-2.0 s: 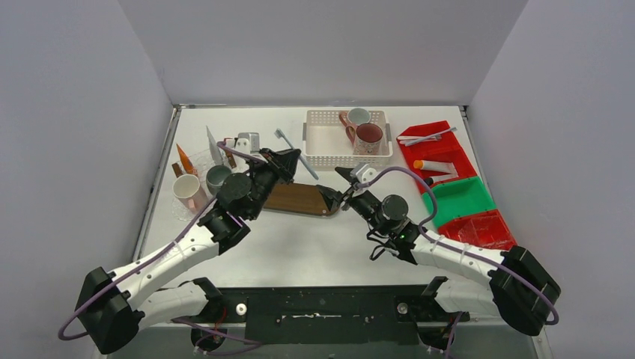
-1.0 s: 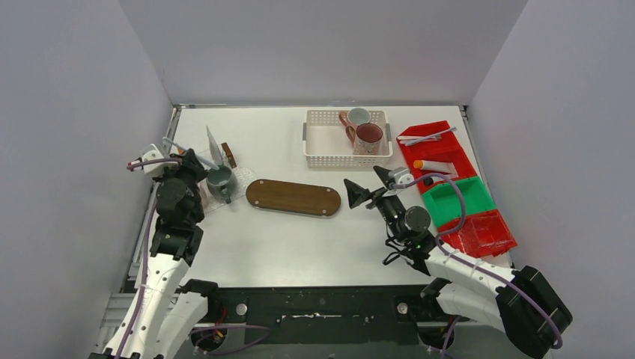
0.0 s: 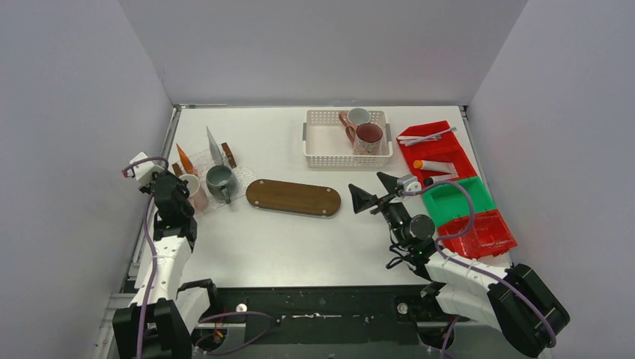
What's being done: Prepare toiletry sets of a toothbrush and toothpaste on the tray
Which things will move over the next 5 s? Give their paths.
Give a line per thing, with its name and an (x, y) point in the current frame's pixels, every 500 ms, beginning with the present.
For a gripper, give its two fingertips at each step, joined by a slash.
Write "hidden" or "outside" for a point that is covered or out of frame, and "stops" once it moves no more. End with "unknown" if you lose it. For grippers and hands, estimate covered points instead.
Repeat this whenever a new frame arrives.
robot's left gripper: (163, 172)/(163, 172) (168, 175)/(171, 173) (170, 181)/(178, 175) (175, 168)/(196, 157) (190, 166)/(221, 159) (201, 166)/(232, 161) stops
robot's right gripper: (353, 184)/(379, 174) (355, 185)/(381, 175) (364, 175)/(392, 169) (378, 156)/(408, 160) (403, 141)/(429, 154) (426, 128)/(441, 144) (435, 126)/(442, 136) (430, 129)/(435, 137) (431, 130)/(433, 135) stops

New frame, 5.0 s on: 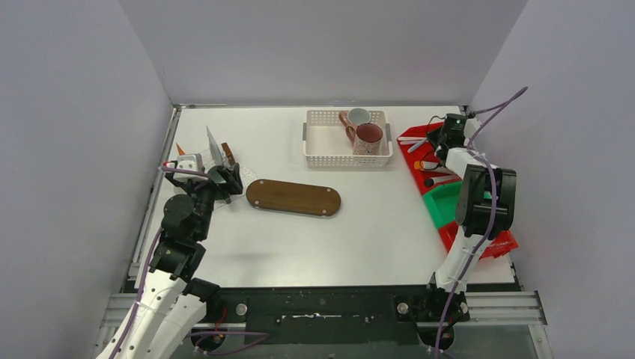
grey-blue toothbrush: (430, 137) (425, 135) (393, 146) (352, 163) (326, 181) (316, 186) (312, 185) (290, 176) (245, 164) (210, 156) hidden
robot's left gripper: (205, 165)/(236, 163) (212, 167)/(242, 165) (241, 170)/(267, 173) (264, 169)/(285, 172) (286, 173)/(303, 178) (302, 172)/(311, 175) (313, 174)/(313, 174) (287, 163)/(287, 163) (234, 150)/(234, 150) (200, 148)/(200, 148) (195, 153)/(195, 153)
robot's right gripper: (431, 133)/(432, 135) (424, 129)/(425, 130) (389, 141)/(390, 141) (347, 162)/(348, 162) (319, 179)/(320, 178) (310, 186)/(310, 184) (308, 186)/(309, 185) (320, 186)/(334, 174) (345, 178)/(369, 168) (363, 183)/(389, 176) (371, 182)/(398, 177)

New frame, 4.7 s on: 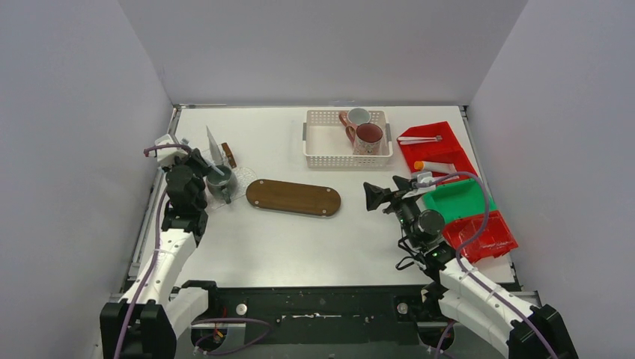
pink patterned mug: (367, 139) (367, 139) (367, 139) (367, 139) (367, 139) (367, 139) (367, 139) (367, 139) (367, 139) (363, 140) (351, 139)
robot's left gripper: (194, 150)/(195, 150) (198, 153)/(198, 153) (206, 164)/(208, 163) (198, 162)/(214, 155) (197, 152)/(226, 143) (215, 151)/(245, 148) (231, 152)/(261, 153) (238, 153)/(268, 155) (239, 153)/(269, 156) stops
robot's right gripper: (367, 183)/(394, 177) (372, 182)/(398, 177) (372, 181)/(399, 176) (373, 183)/(400, 179) (372, 175)/(400, 172) (369, 158)/(398, 159) (369, 139)/(394, 146) (370, 136)/(386, 143) (374, 137)/(380, 140) (380, 139)/(382, 140) (383, 127)/(384, 128)

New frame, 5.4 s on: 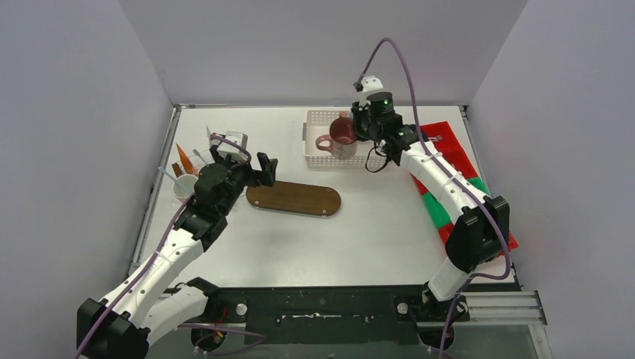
pink patterned mug: (341, 138) (308, 165) (278, 187) (269, 186) (265, 186) stops
robot's left gripper: (247, 154)/(276, 159) (246, 153)/(275, 158) (232, 152)/(263, 153) (230, 153)/(260, 153) (230, 152)/(260, 153) (238, 149)/(267, 155) (253, 157)/(276, 164) (262, 167)/(278, 173) (270, 179)/(280, 182) (277, 180)/(279, 181) (277, 178)/(278, 178)
robot's right gripper: (355, 126)/(356, 125) (315, 150)/(316, 149) (282, 170)/(283, 169) (271, 166)/(272, 165) (261, 163)/(265, 157) (290, 156)/(304, 144) (341, 142)/(368, 130) (384, 151)/(418, 145) (397, 163)/(431, 161) (402, 162)/(437, 161) (403, 162)/(438, 161)

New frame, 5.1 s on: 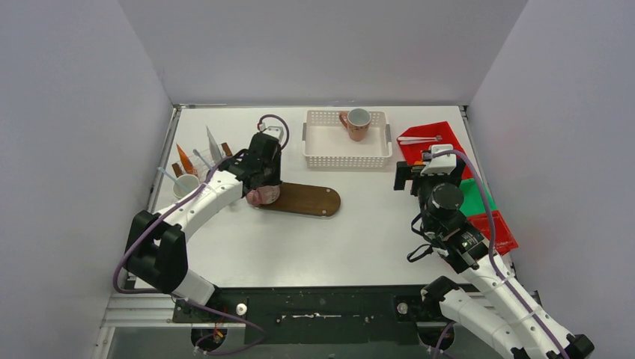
clear textured plastic holder: (482, 233) (482, 233) (482, 233) (482, 233) (482, 233) (482, 233) (482, 233) (482, 233) (482, 233) (488, 226) (494, 214)
robot's left gripper: (276, 177)/(277, 177) (275, 177)/(278, 177) (268, 170)/(284, 171) (247, 153)/(276, 156) (243, 164)/(273, 168) stops
robot's right gripper: (403, 162)/(438, 161) (403, 162)/(438, 161) (403, 164)/(438, 164) (406, 164)/(440, 170) (446, 175)/(474, 194) (476, 191)/(496, 217) (482, 211)/(492, 230) (481, 218)/(483, 223) (481, 221)/(482, 222) (484, 220)/(484, 221) (491, 201)/(492, 201)

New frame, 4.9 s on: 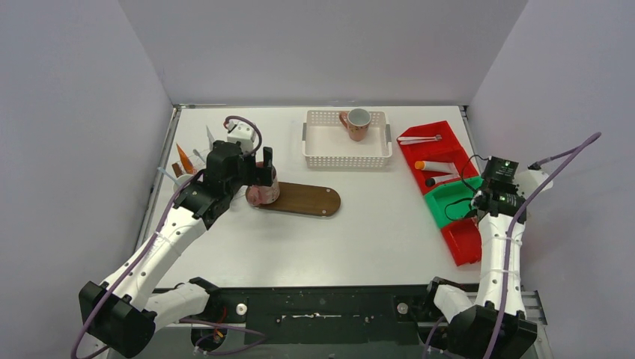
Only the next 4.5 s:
clear textured plastic holder: (495, 216) (475, 195) (428, 175) (383, 166) (350, 175) (334, 185) (328, 189) (326, 192) (326, 196) (325, 198)
robot's left gripper: (241, 162)/(271, 166) (240, 161)/(270, 165) (241, 161)/(270, 164) (246, 160)/(274, 164) (253, 160)/(280, 166) (266, 155)/(291, 165) (293, 163)/(312, 179) (307, 179)/(317, 191) (312, 188)/(318, 195) (316, 197)/(317, 199)
robot's right gripper: (491, 200)/(492, 201) (463, 178)/(464, 179) (405, 173)/(406, 173) (367, 181)/(368, 181) (346, 191)/(346, 190) (339, 202)/(339, 201) (334, 206)/(334, 206) (332, 211)/(332, 210) stops

